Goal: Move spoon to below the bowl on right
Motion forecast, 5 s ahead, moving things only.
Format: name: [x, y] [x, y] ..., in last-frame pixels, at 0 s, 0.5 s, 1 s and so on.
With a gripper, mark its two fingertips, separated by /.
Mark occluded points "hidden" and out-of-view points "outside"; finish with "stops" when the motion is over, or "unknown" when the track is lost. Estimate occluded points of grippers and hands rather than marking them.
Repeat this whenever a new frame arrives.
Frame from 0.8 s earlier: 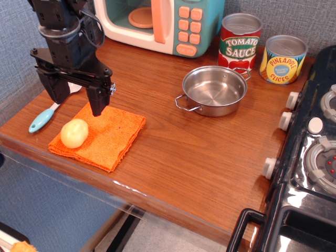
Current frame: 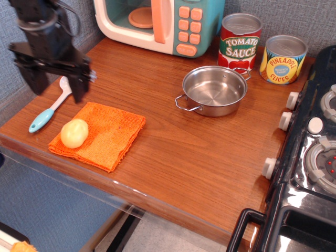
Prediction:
white spoon with blue handle: [56, 102] [56, 102] [56, 102] [55, 102] [52, 102] [60, 86] [76, 60] [143, 110] [186, 135] [184, 146] [179, 156]
black robot gripper: [38, 94]/[78, 102] [6, 88]/[38, 95] [8, 109]/[41, 114] [17, 121]/[46, 125] [25, 122]/[45, 125] [37, 108]/[54, 111] [51, 85]/[70, 88] [115, 132]/[133, 140] [158, 155]/[176, 165] [157, 165]/[174, 175] [147, 169]/[175, 186]

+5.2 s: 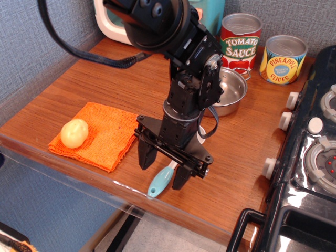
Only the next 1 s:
black robot gripper: [144, 169]/[176, 189] [101, 131]/[141, 152] [78, 125]/[116, 143]

